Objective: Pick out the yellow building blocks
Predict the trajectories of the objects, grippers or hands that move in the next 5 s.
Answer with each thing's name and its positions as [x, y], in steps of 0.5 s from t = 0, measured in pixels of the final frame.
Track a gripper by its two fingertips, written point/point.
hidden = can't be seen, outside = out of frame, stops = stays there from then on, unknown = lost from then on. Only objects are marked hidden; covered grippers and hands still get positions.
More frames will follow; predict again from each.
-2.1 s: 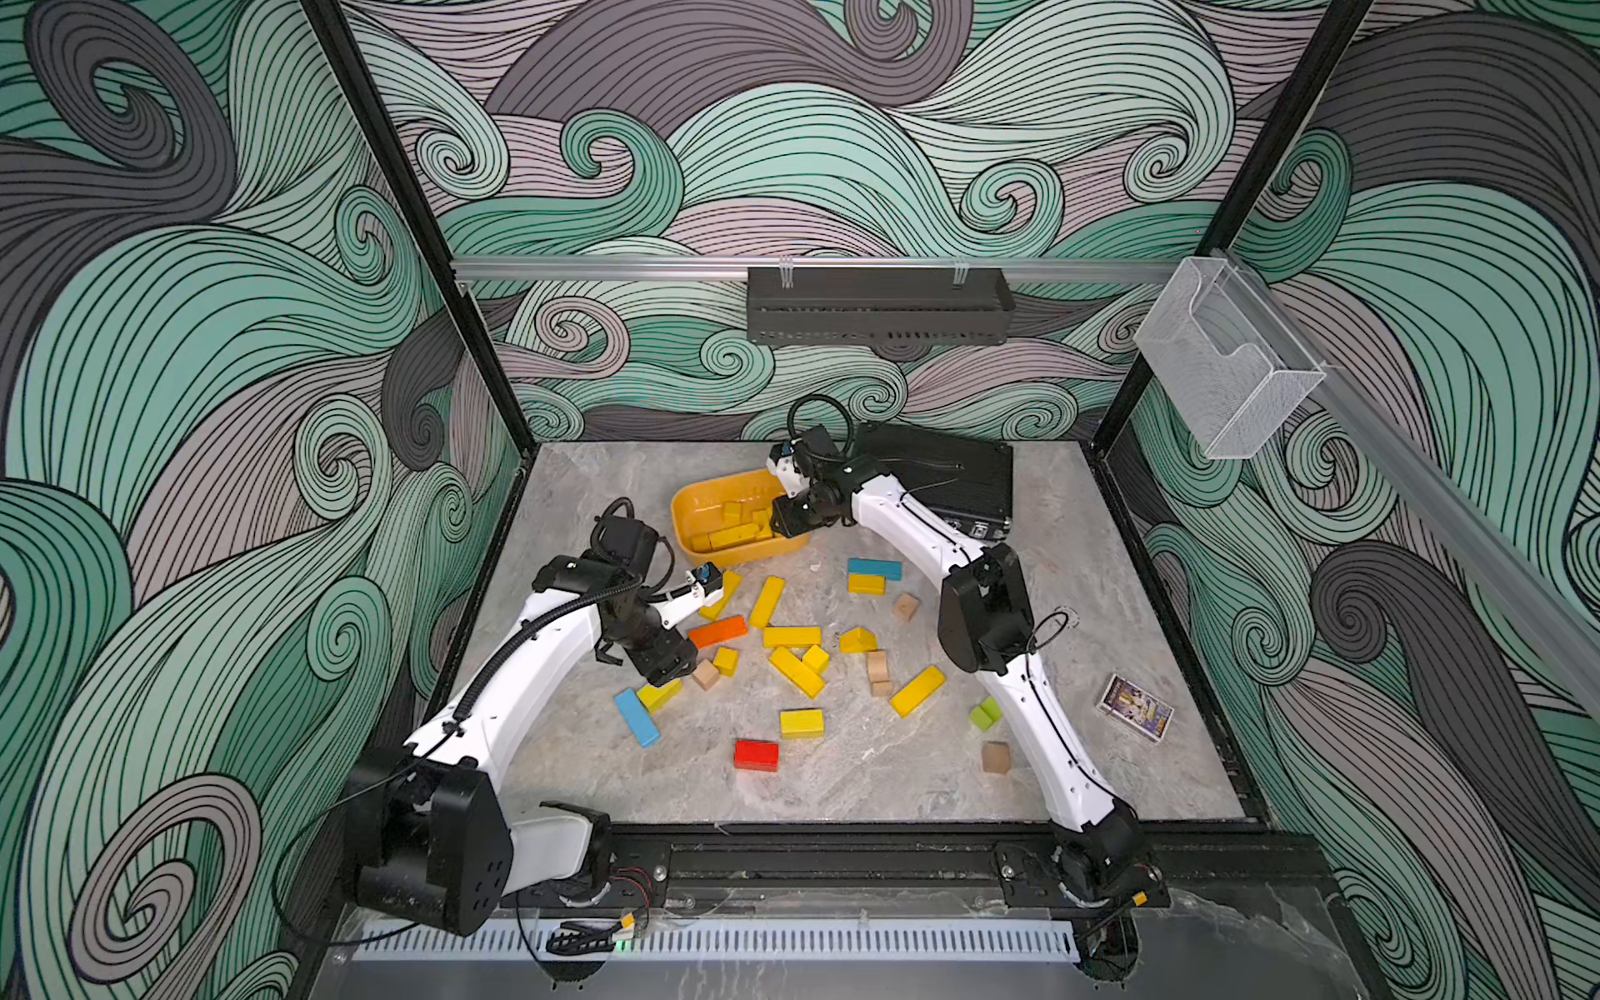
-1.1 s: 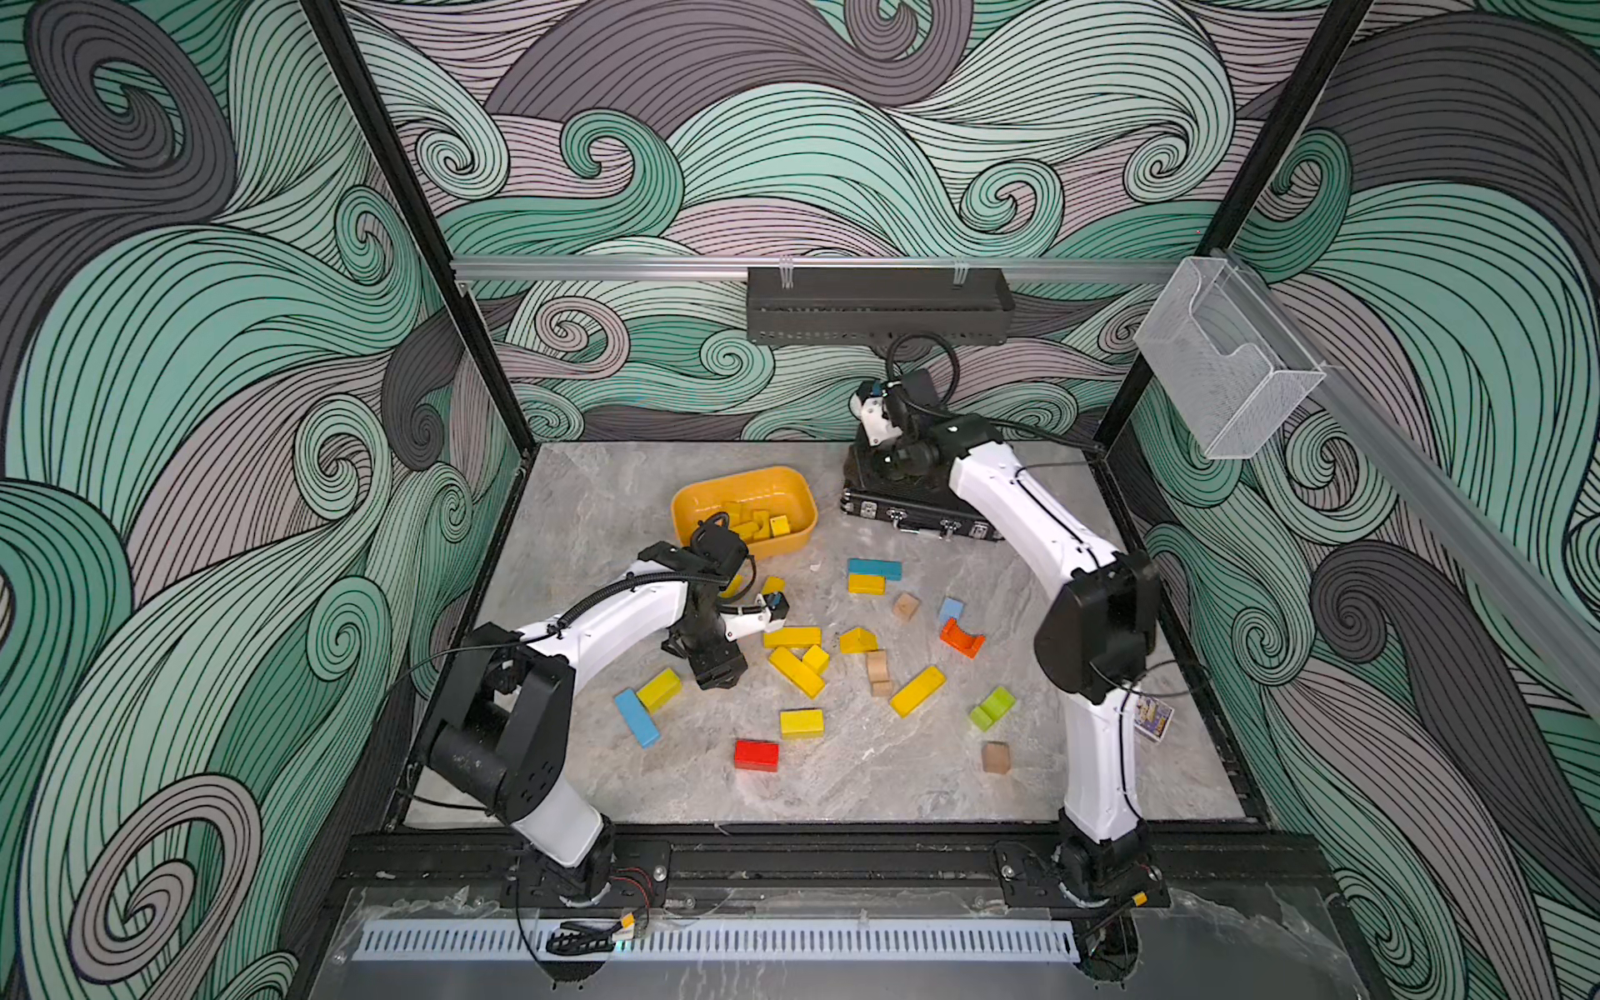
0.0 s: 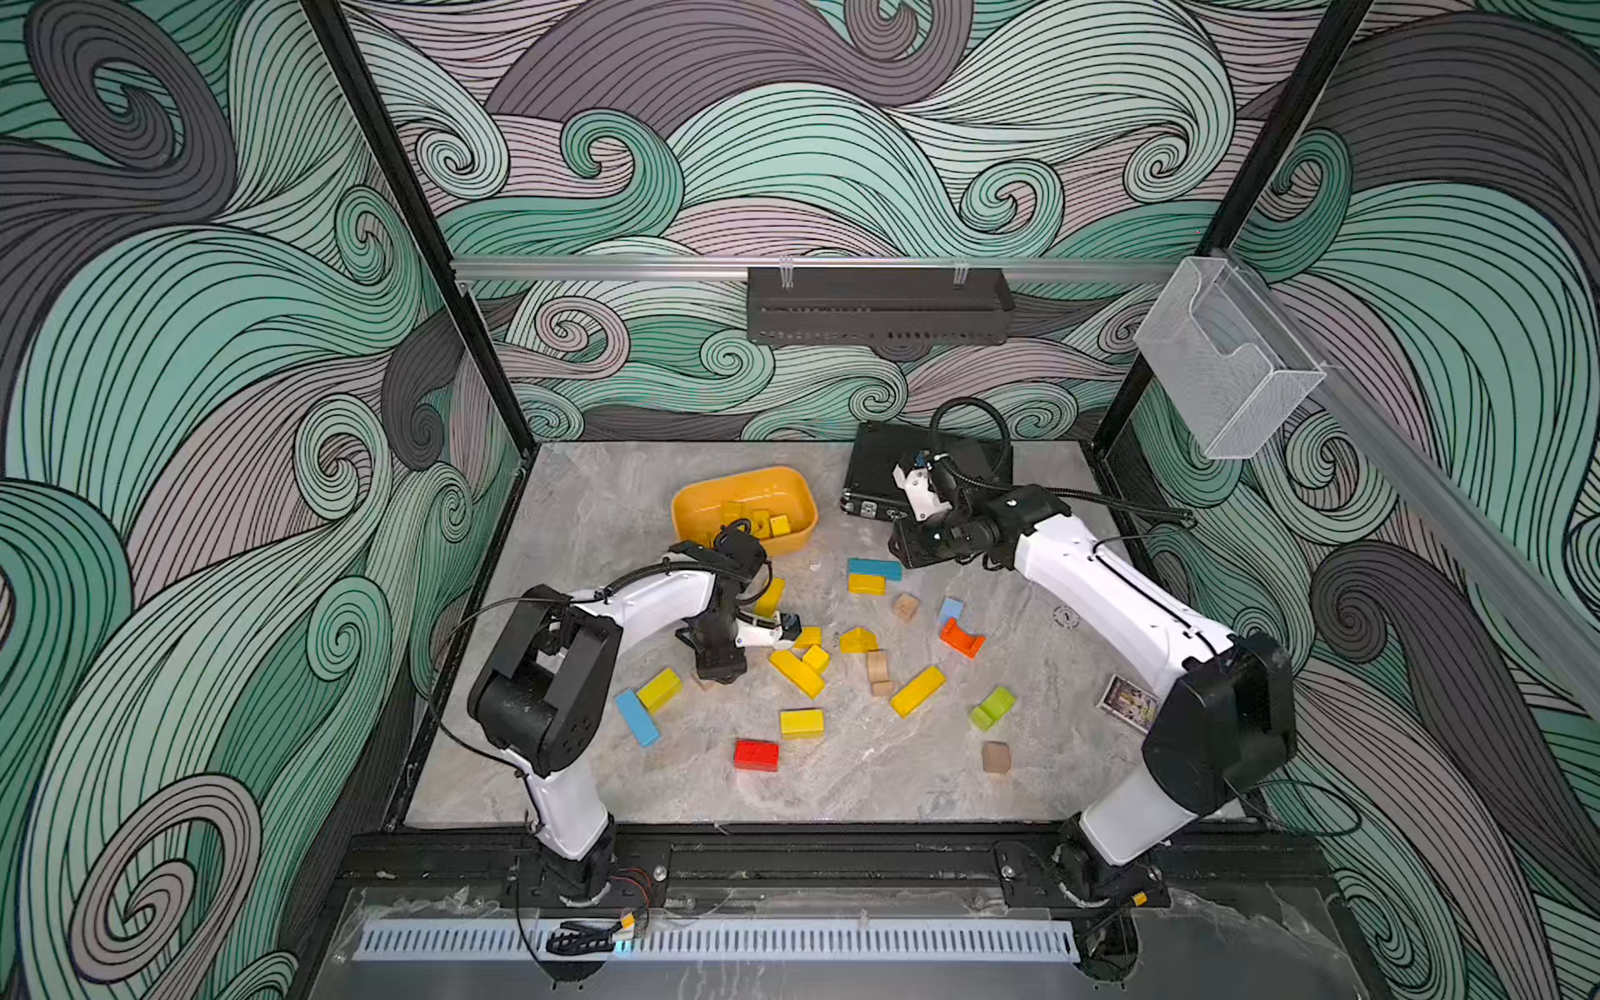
robot's left gripper: [726, 650]/[728, 682] [730, 653]/[731, 670] [741, 637]/[745, 653] [736, 518]/[748, 531] [715, 511]/[728, 520] [700, 522]/[725, 540] [691, 502]/[721, 521] [661, 521]/[709, 550] [650, 546]/[698, 573] stops
robot's right gripper: [890, 547]/[910, 543] [892, 552]/[911, 547] [905, 556]/[924, 552] [914, 610]/[934, 604] [877, 673]/[897, 663] [842, 685]/[862, 672] [815, 671]/[837, 657] [802, 664]/[825, 648] [811, 667]/[832, 650] stops

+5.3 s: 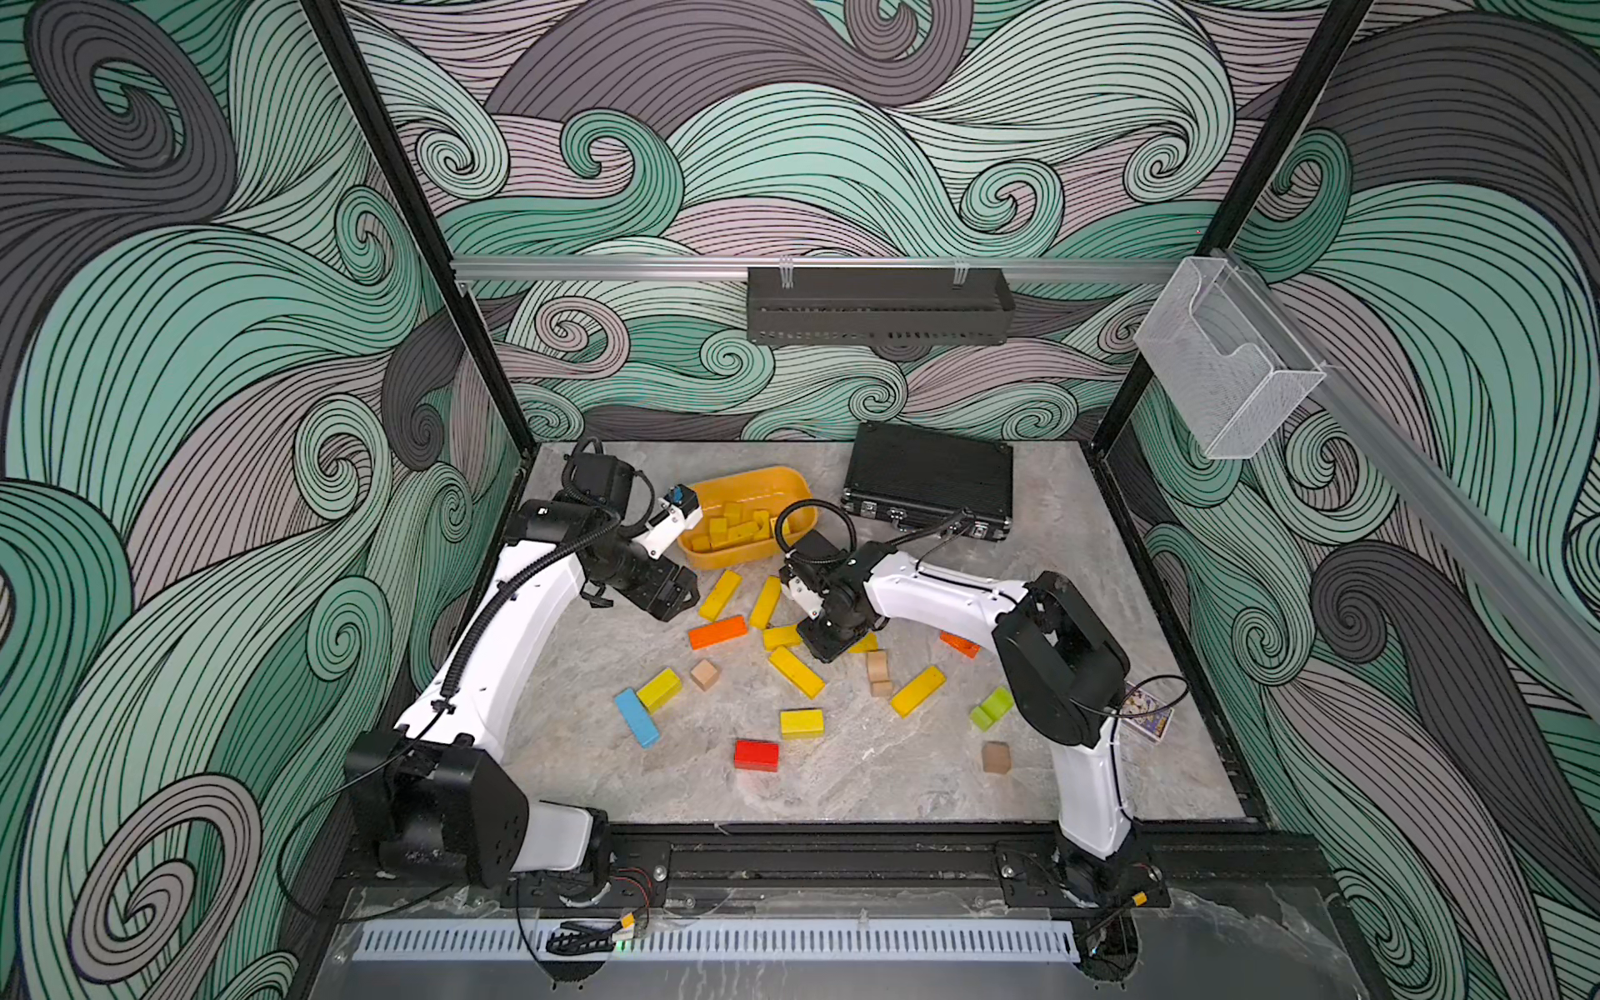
robot's left gripper: [651, 569]/[694, 599] [652, 597]/[688, 633] [656, 604]/[691, 641] [669, 606]/[699, 647] [684, 612]/[709, 657] [744, 618]/[749, 670] [790, 632]/[784, 678] [794, 645]/[786, 680] [800, 655]/[790, 686] [797, 662]/[790, 688] [794, 668]/[790, 685]
robot's right gripper: [817, 653]/[830, 642] [793, 555]/[807, 547] [782, 511]/[796, 506] [785, 525]/[799, 518] [786, 518]/[805, 510] [902, 480]/[924, 475] [950, 576]/[974, 572] [969, 613]/[993, 609] stops

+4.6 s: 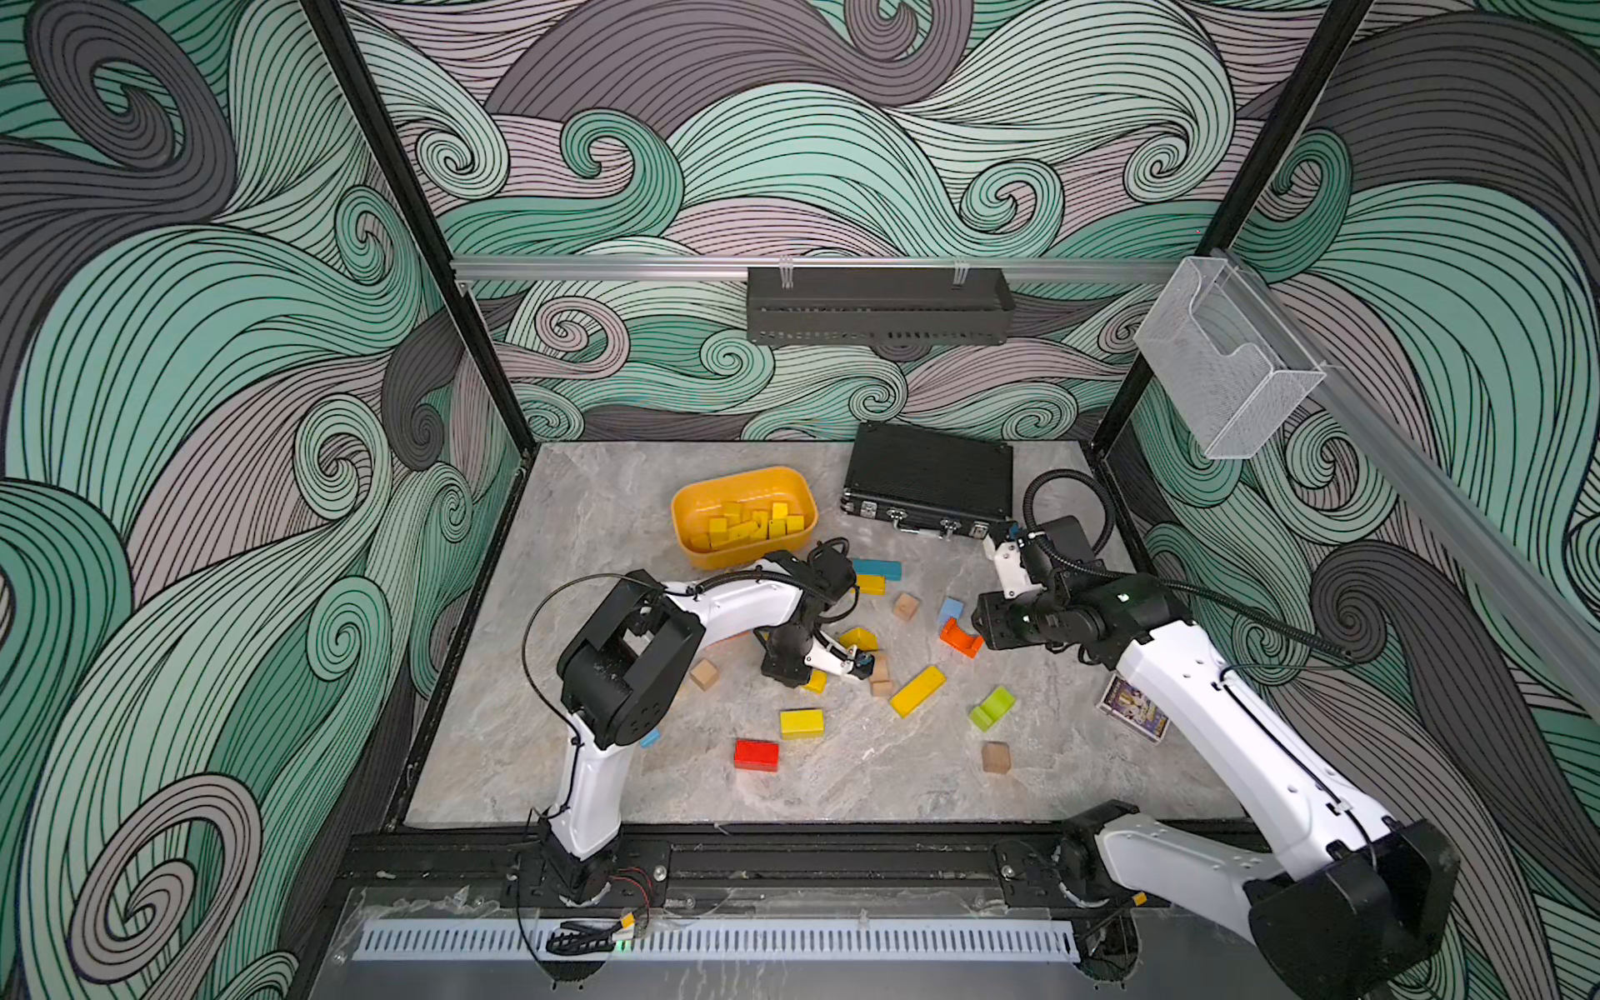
long yellow block: [800, 672] [804, 664] [777, 542] [741, 514] stops
robot's left gripper: [796, 665]/[791, 685] [796, 665]/[793, 682] [785, 545]/[791, 561] [733, 516]/[742, 527] [729, 520]/[742, 536] [724, 514]/[746, 540] [715, 467]/[746, 495] [705, 497]/[740, 526] [696, 508]/[734, 539] [694, 521]/[732, 552] [685, 529]/[723, 563]
robot's right gripper: [974, 622]/[998, 619] [974, 622]/[998, 619] [967, 631]/[990, 629] [947, 668]/[971, 667] [930, 682]/[955, 682] [921, 690]/[947, 690] [911, 698]/[939, 699] [897, 686]/[927, 687] stops

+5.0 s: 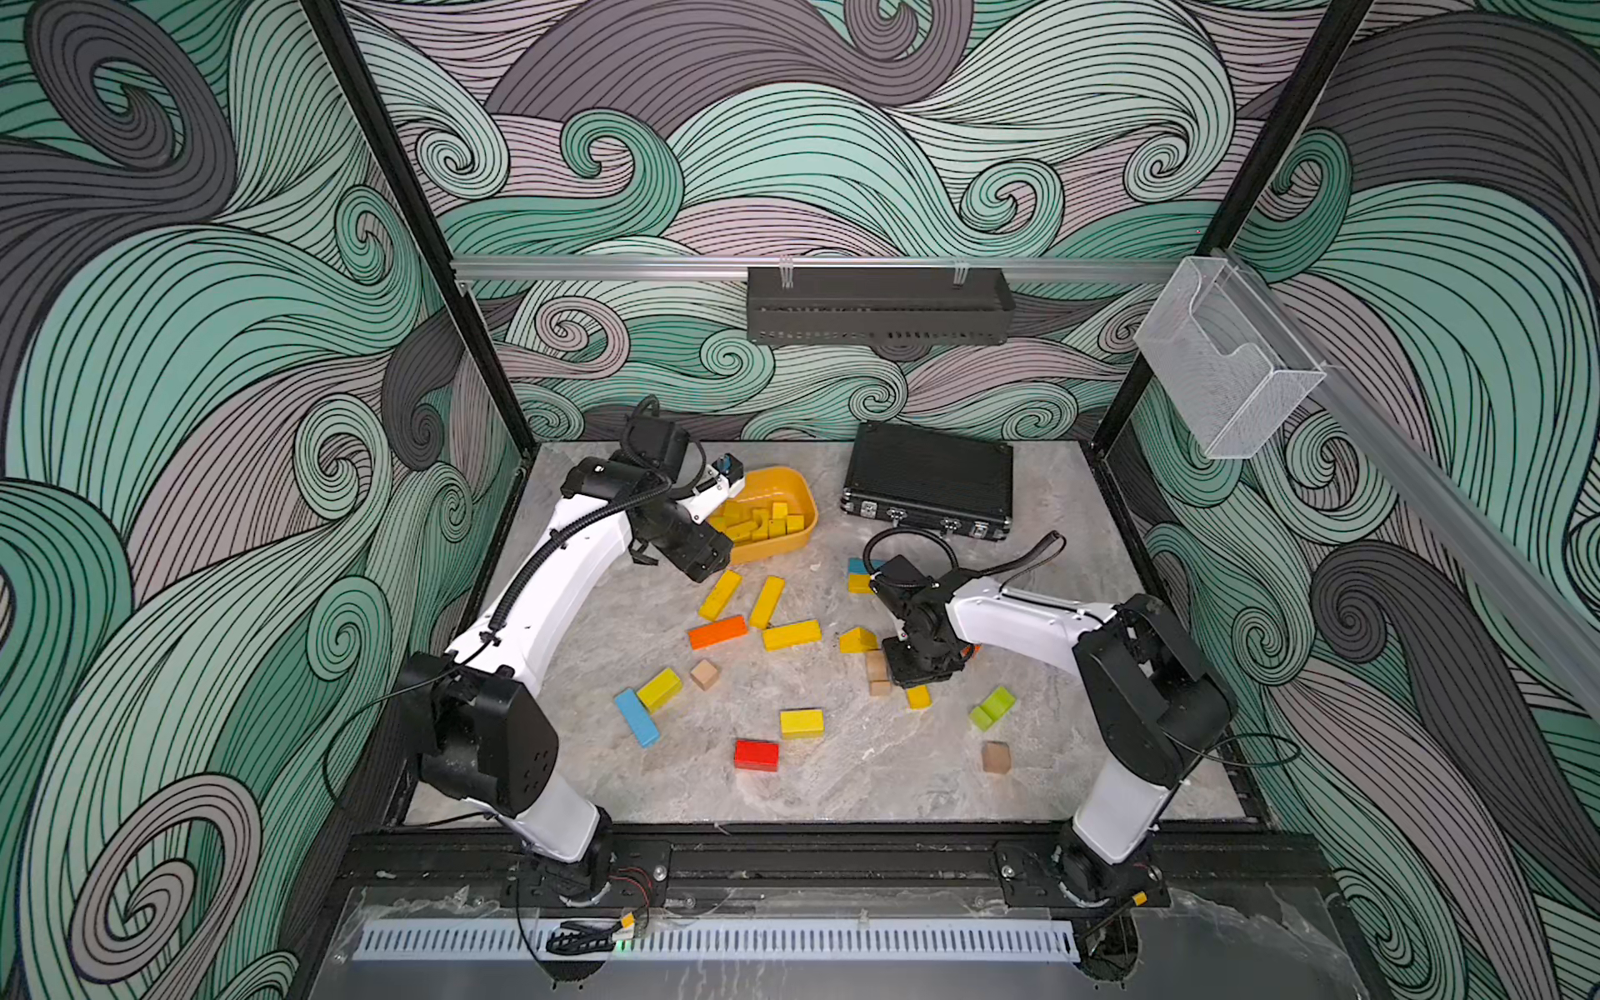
long yellow block: [912, 680] [910, 662] [852, 569] [804, 504] [784, 490] [783, 503] stops
robot's left gripper: [685, 529]/[724, 562] [676, 555]/[713, 590] [666, 585]/[700, 622] [667, 596]/[698, 635] [676, 605]/[704, 642] [688, 613]/[713, 650] [706, 610]/[728, 649] [775, 622]/[787, 663] [785, 620]/[796, 660] [786, 627]/[793, 656] [790, 631]/[794, 646]
robot's right gripper: [903, 683]/[919, 679] [901, 663]/[917, 658] [849, 561]/[864, 557] [787, 487]/[800, 483] [776, 504]/[789, 500] [775, 517]/[788, 512] [777, 500]/[796, 493] [930, 473]/[955, 472] [976, 570]/[1003, 570] [982, 624]/[1009, 625] [982, 628]/[1008, 629]

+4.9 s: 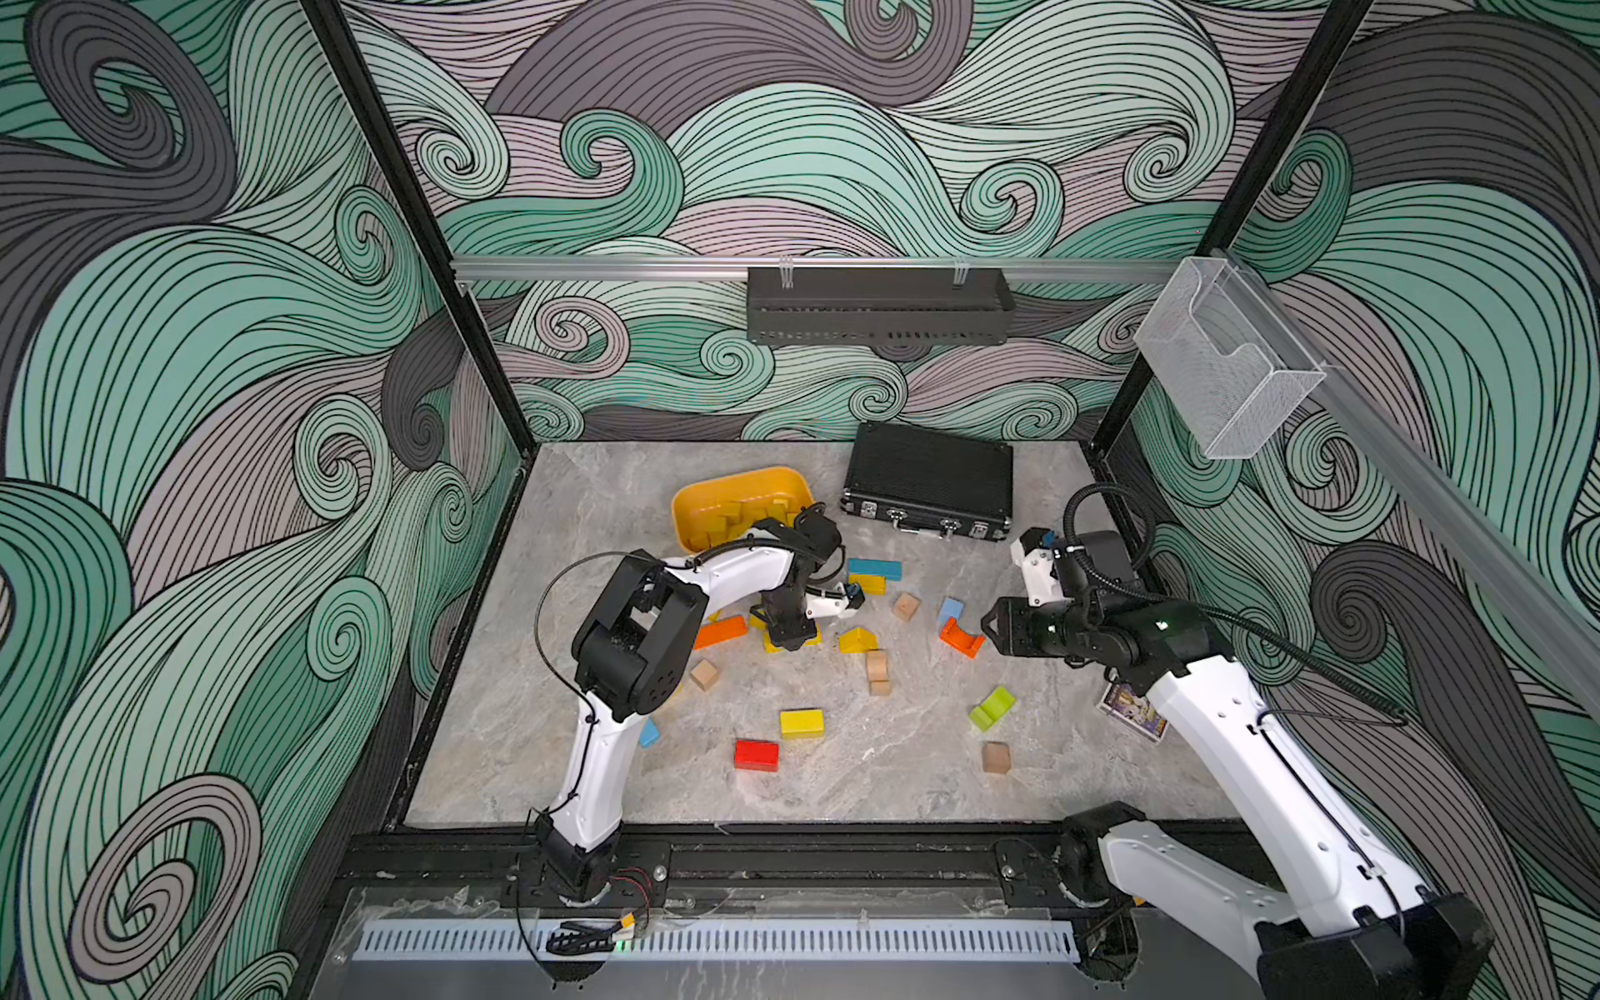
long yellow block: [792, 637] [769, 581] [746, 524] [735, 524] [736, 527] [741, 527] [743, 527] [743, 527] hidden hidden hidden
robot's left gripper: [790, 631]/[794, 647] [793, 622]/[799, 637] [746, 514]/[757, 525] [718, 516]/[731, 525] [705, 515]/[732, 533] [694, 507]/[725, 528] [689, 512]/[728, 536] [703, 546]/[738, 568] [738, 573]/[767, 601] [747, 592]/[775, 620] [747, 596]/[771, 619]
robot's right gripper: [983, 625]/[1008, 626] [980, 635]/[1006, 637] [970, 652]/[994, 654] [948, 669]/[972, 668] [915, 681]/[939, 677] [858, 672]/[880, 667] [843, 677]/[864, 672] [857, 657]/[879, 653] [871, 641]/[893, 637] [878, 635]/[901, 630] [887, 637]/[910, 632]

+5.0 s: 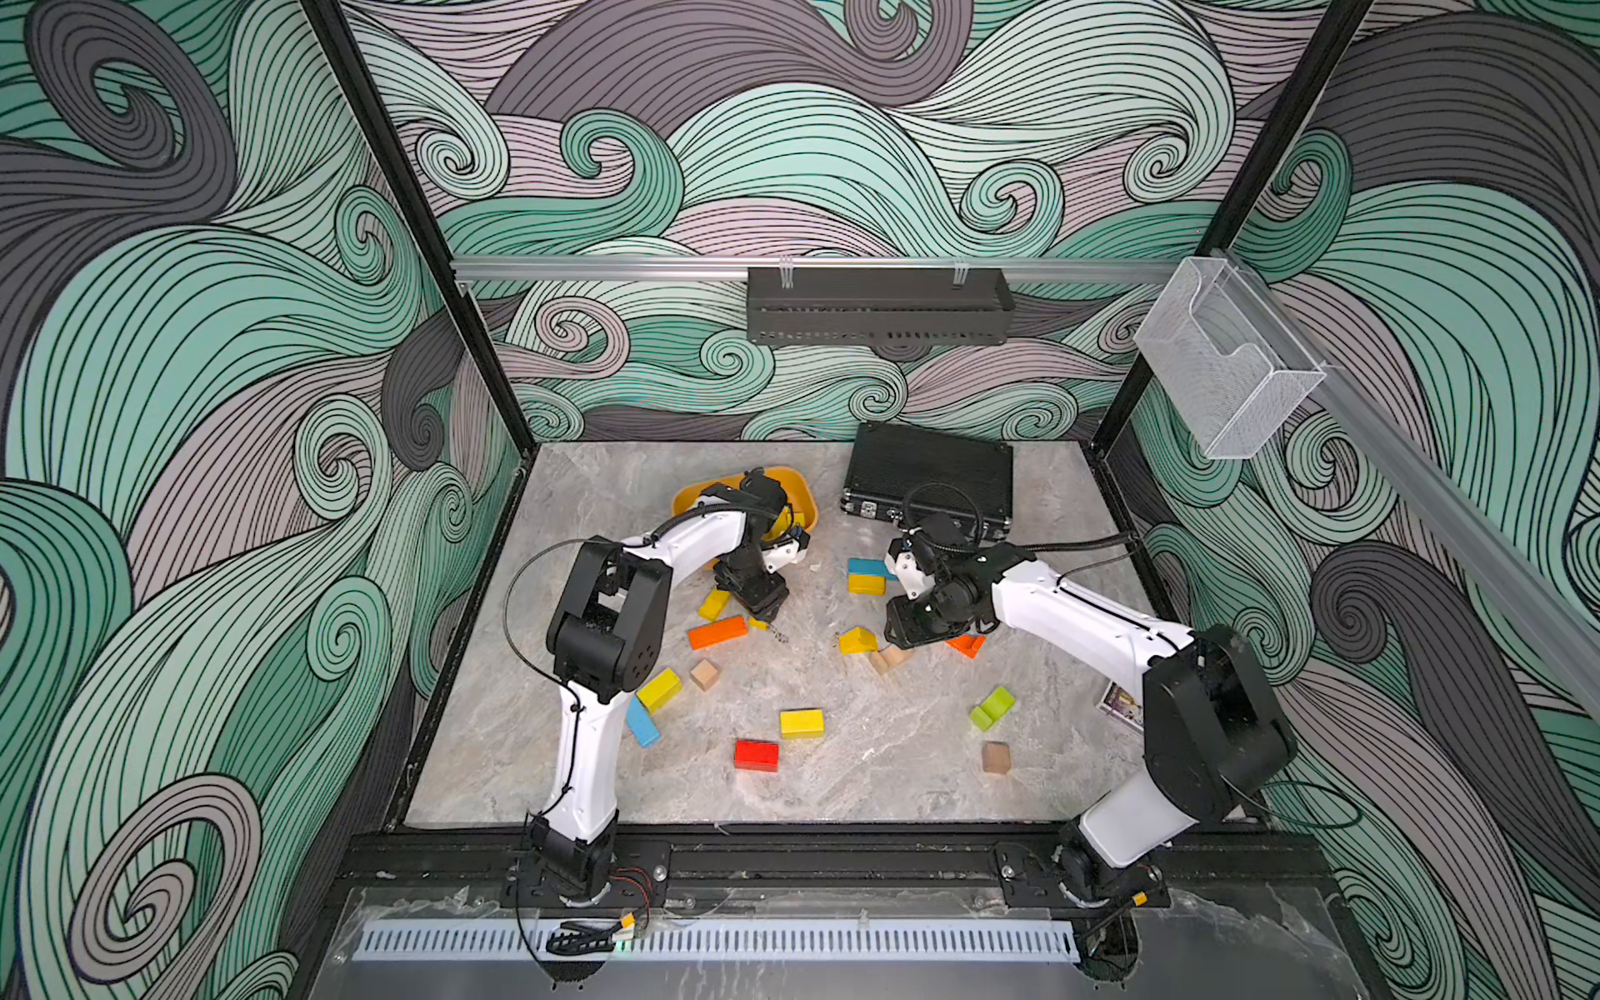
long yellow block: [765, 600] [771, 602] [774, 602] [775, 599] [773, 536] [742, 525] [723, 525] stops
robot's left gripper: [747, 596]/[771, 619] [755, 604]/[773, 622] [760, 605]/[771, 617] [760, 606]/[771, 618] [767, 536]/[779, 547] [728, 508]/[741, 518] [727, 520]/[740, 529] [719, 516]/[741, 533] [709, 504]/[738, 525] [687, 478]/[720, 499] [684, 495]/[717, 515]
robot's right gripper: [887, 637]/[910, 632] [890, 642]/[913, 637] [891, 640]/[914, 634] [889, 638]/[913, 631] [879, 627]/[902, 619] [857, 633]/[879, 622] [854, 645]/[876, 631] [854, 642]/[876, 628] [863, 644]/[886, 628] [859, 652]/[881, 638] [847, 644]/[874, 638]

